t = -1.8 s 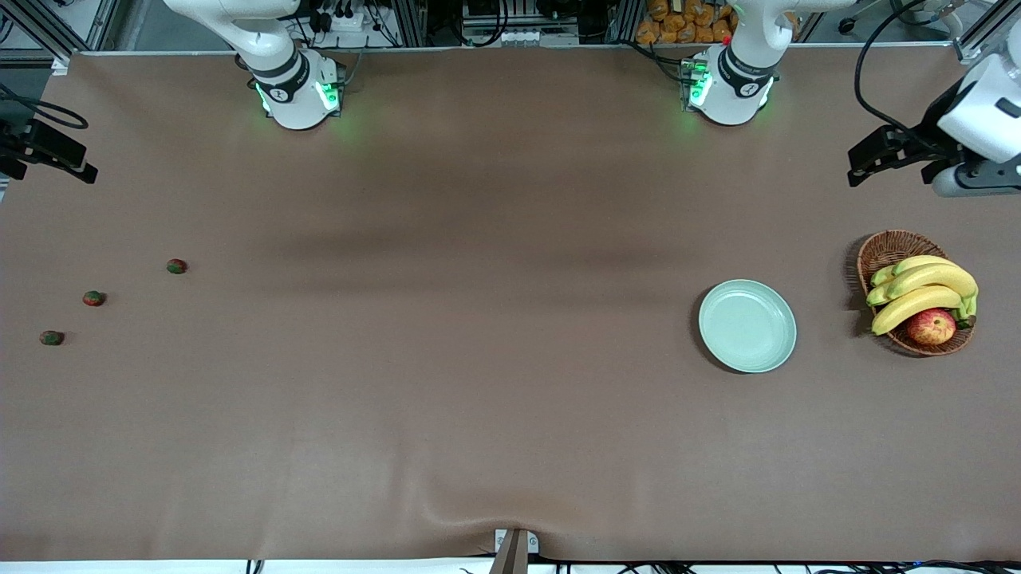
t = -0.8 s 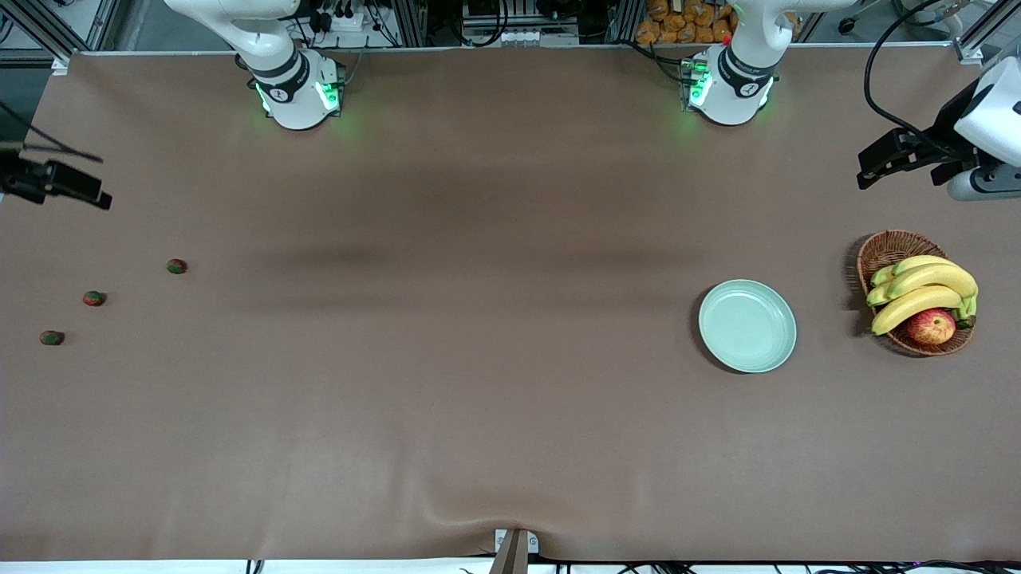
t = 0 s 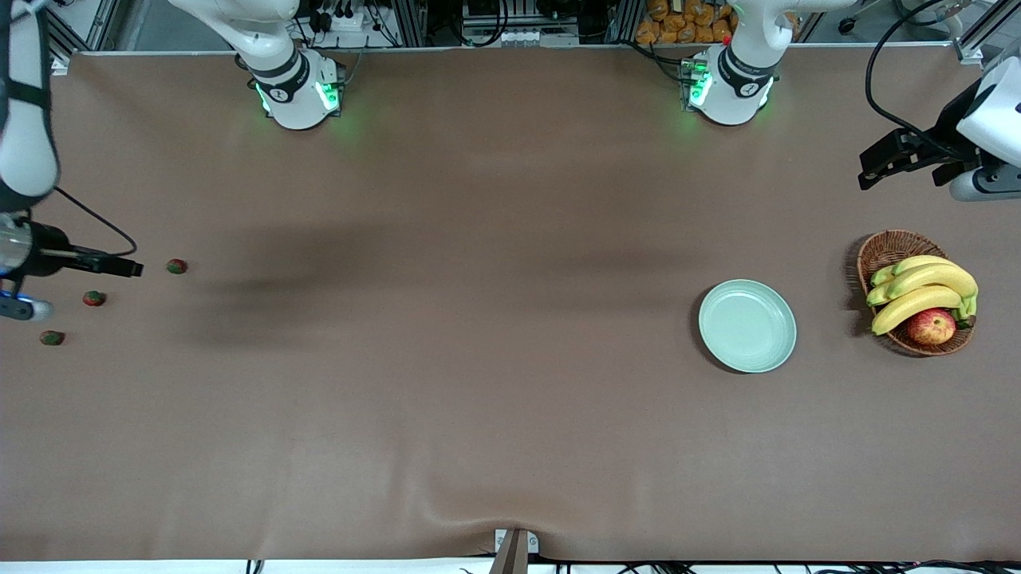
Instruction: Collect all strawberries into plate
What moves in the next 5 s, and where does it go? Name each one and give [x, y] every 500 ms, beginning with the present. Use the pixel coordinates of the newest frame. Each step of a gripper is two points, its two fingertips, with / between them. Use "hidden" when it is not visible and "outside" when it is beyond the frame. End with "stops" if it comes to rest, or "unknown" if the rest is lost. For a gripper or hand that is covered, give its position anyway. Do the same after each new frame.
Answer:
dark strawberry with green top: [177, 266] [177, 266] [177, 266] [177, 266] [177, 266] hidden hidden hidden hidden hidden [539, 311]
robot's left gripper: [862, 185]/[930, 180] [857, 188]/[924, 183] [851, 191]/[917, 186] [851, 191]/[917, 187] [846, 193]/[912, 189] [845, 195]/[911, 191] [844, 197]/[908, 193] [848, 200]/[910, 194] [849, 205]/[908, 197] [798, 231]/[852, 228] [643, 285]/[690, 271]
robot's right gripper: [94, 259]/[140, 269] [150, 259]/[188, 271] [157, 266]/[192, 275] [158, 261]/[192, 269] [176, 261]/[188, 264] [206, 285]/[218, 286] [296, 326]/[309, 323] [439, 317]/[453, 315] [525, 306]/[539, 306] [514, 320]/[551, 321] [350, 370]/[391, 382]

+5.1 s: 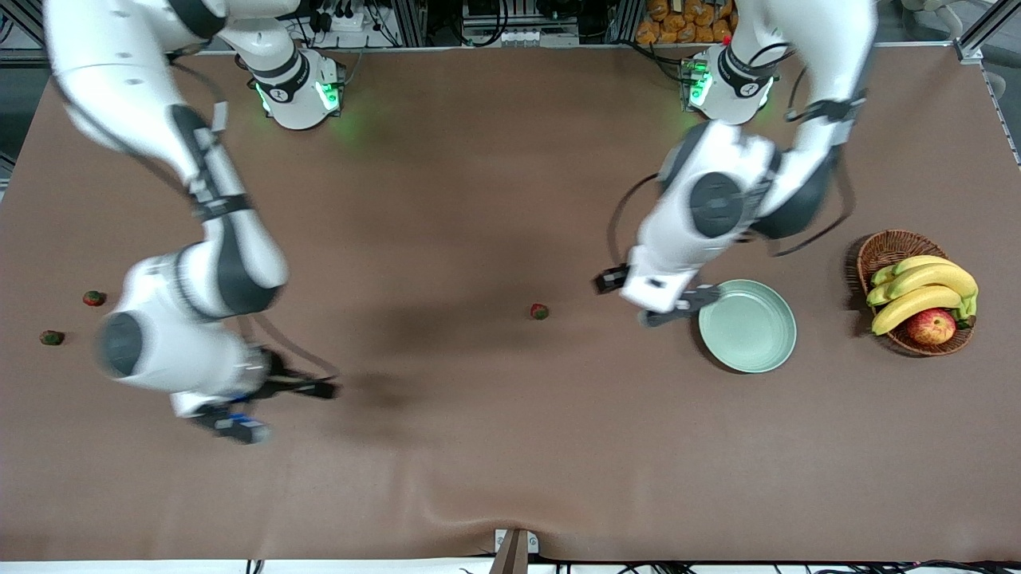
red strawberry with green top: [94, 298] [94, 298] [94, 298] [94, 298] [94, 298] [94, 298] [95, 301] [102, 307] [192, 357] [361, 354] hidden
robot's left gripper: [606, 289]/[651, 271] [538, 325]/[574, 300] [522, 325]/[552, 305] [522, 319]/[547, 303] [530, 316]/[543, 308] [552, 322]/[565, 315] [647, 319]/[664, 317] [721, 315]/[738, 316] [749, 317]/[765, 319] [730, 318]/[775, 320] [663, 319]/[706, 306]
robot's right gripper: [291, 378]/[331, 391] [146, 365]/[188, 375] [80, 317]/[120, 322] [57, 293]/[97, 296] [70, 297]/[108, 301] [70, 296]/[107, 299] [86, 299]/[99, 300] [94, 310]/[108, 309] [187, 365]/[201, 357] [362, 362]/[373, 348] [480, 341]/[485, 326]

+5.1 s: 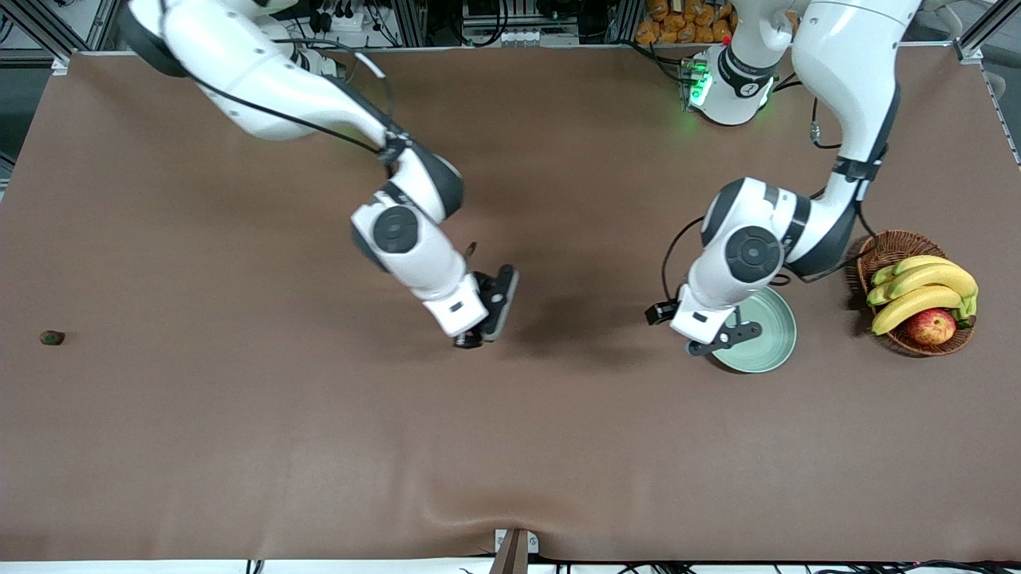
robot's left gripper: [658, 319]/[700, 305] [609, 324]/[647, 303] [576, 324]/[610, 299] [528, 344]/[554, 312] [505, 350]/[527, 323] [496, 354]/[515, 331] [492, 349]/[507, 332] [494, 346]/[502, 336] [550, 358]/[559, 347] [651, 338]/[665, 331] [752, 315]/[767, 312]
robot's right gripper: [488, 339]/[492, 325] [520, 332]/[524, 314] [503, 362]/[516, 321] [312, 442]/[350, 403] [84, 420]/[135, 397] [0, 332]/[49, 319] [11, 327]/[58, 319] [24, 332]/[69, 325] [20, 336]/[65, 331] [27, 336]/[64, 333] [41, 336]/[57, 335]

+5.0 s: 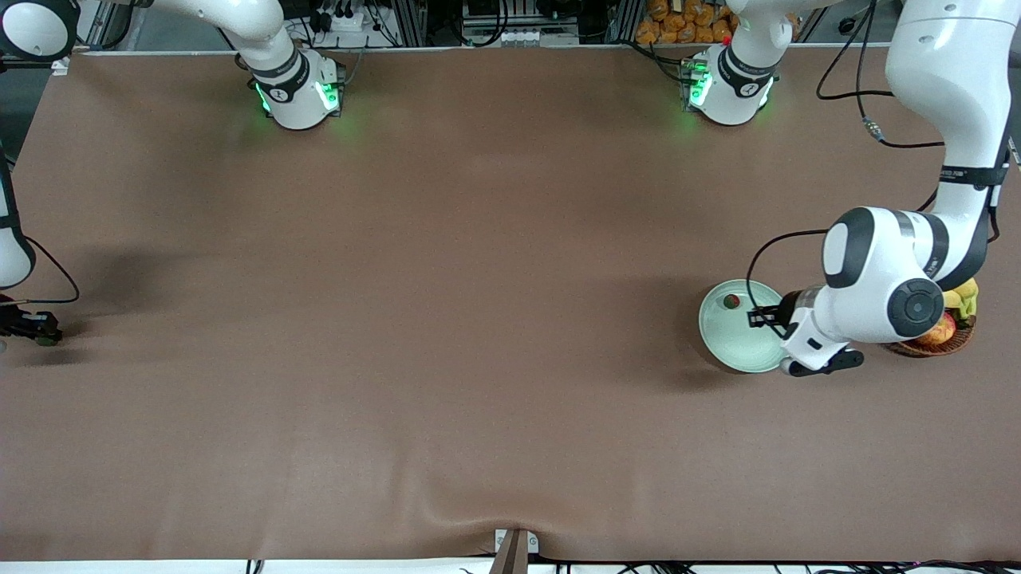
red strawberry with green top: [49, 336] [131, 367] [213, 398] hidden hidden [515, 356] stops
robot's left gripper: [750, 315]/[765, 312] [757, 320]/[773, 318] [757, 330]/[799, 324] [720, 328]/[763, 316] [659, 320]/[698, 300] [619, 326]/[652, 301] [549, 342]/[574, 309] [511, 359]/[525, 334] [508, 361]/[519, 343] [508, 363]/[517, 347] [509, 363]/[516, 351]
robot's right gripper: [41, 336]/[57, 335] [64, 358]/[80, 352] [197, 409]/[206, 394] [400, 398]/[403, 382] [499, 348]/[503, 332] [473, 378]/[490, 339] [310, 436]/[352, 397] [135, 358]/[200, 333] [44, 232]/[115, 230] [46, 226]/[116, 227] [29, 229]/[99, 233]

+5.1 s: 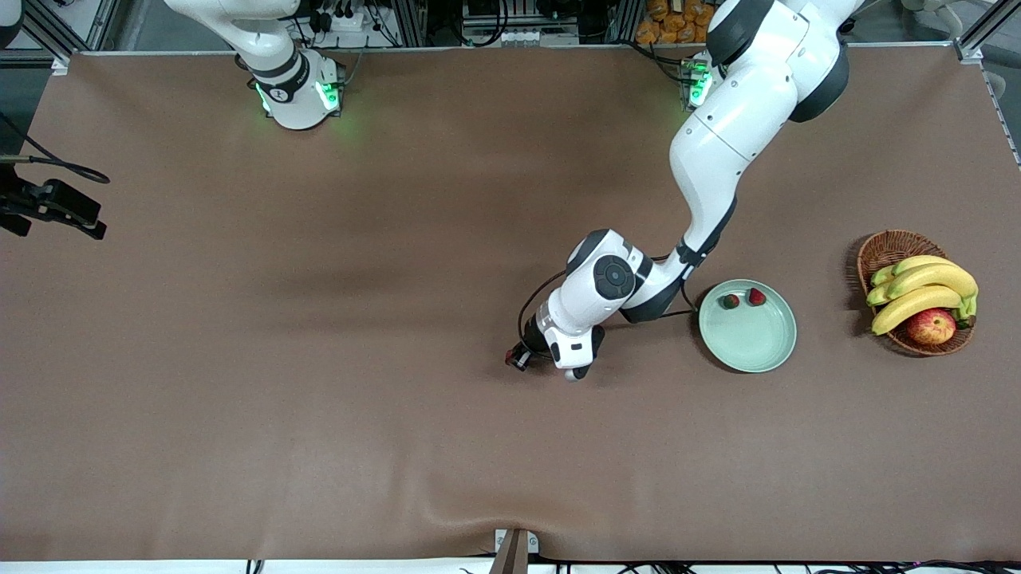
red strawberry with green top: [515, 356] [514, 360] [556, 363] [616, 356] [672, 345] [722, 343] [734, 349] stops
robot's left gripper: [509, 363]/[516, 351] [509, 366]/[515, 354] [547, 372]/[554, 360] [603, 357]/[614, 346] [690, 340]/[703, 332] [732, 335]/[746, 329] [735, 340]/[768, 328] [750, 342]/[798, 325] [789, 317]/[842, 296] [818, 287]/[880, 270] [845, 247]/[909, 235]
robot's right gripper: [31, 230]/[100, 233] [43, 232]/[108, 234] [48, 210]/[109, 217] [39, 192]/[101, 199] [41, 191]/[103, 198] [43, 192]/[105, 198] [43, 193]/[105, 199] stops

